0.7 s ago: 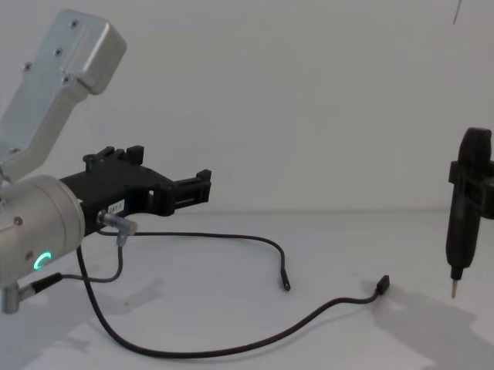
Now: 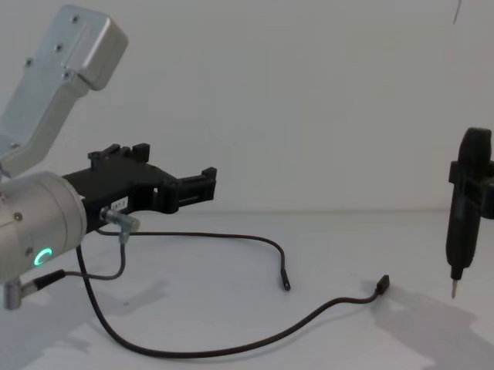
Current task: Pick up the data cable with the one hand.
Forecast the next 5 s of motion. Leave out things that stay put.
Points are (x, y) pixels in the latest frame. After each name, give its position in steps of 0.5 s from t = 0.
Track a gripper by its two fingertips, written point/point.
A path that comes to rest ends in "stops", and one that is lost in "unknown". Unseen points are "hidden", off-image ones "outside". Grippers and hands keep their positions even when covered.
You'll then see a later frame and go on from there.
black data cable: (204, 299) (204, 299) (204, 299) (204, 299) (204, 299) (205, 299) (210, 300) (211, 286) (209, 274) (207, 271) (207, 271)
black test pen: (466, 207) (466, 207) (466, 207) (466, 207) (466, 207) (466, 207) (466, 207) (466, 207) (463, 194) (447, 147) (425, 101)
left gripper: (210, 182)/(142, 155) (259, 220)/(194, 188) (309, 258)/(246, 222) (341, 289)/(282, 251) (362, 314)/(306, 278) (363, 317)/(328, 294) (351, 309)/(336, 298) (341, 271)/(333, 265) (336, 240)/(329, 234) (335, 232)/(328, 225) (335, 229)/(327, 223)
right gripper: (465, 183)/(455, 172) (465, 183)/(455, 172) (465, 183)/(455, 172) (465, 183)/(455, 172) (465, 183)/(455, 172) (465, 183)/(455, 172) (465, 183)/(455, 172) (465, 183)/(455, 172) (463, 171)/(452, 159) (447, 126)/(437, 114) (426, 82)/(417, 70)

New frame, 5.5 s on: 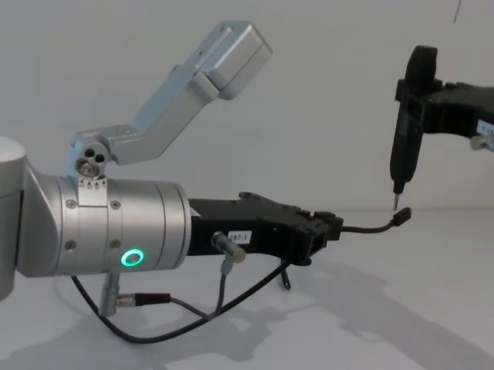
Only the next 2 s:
black test pen: (411, 122) (410, 137) (415, 136) (420, 131) (424, 129)
right gripper: (411, 103)/(402, 90) (410, 117)/(400, 104) (414, 116)/(404, 104) (420, 111)/(410, 100) (423, 108)/(413, 97)

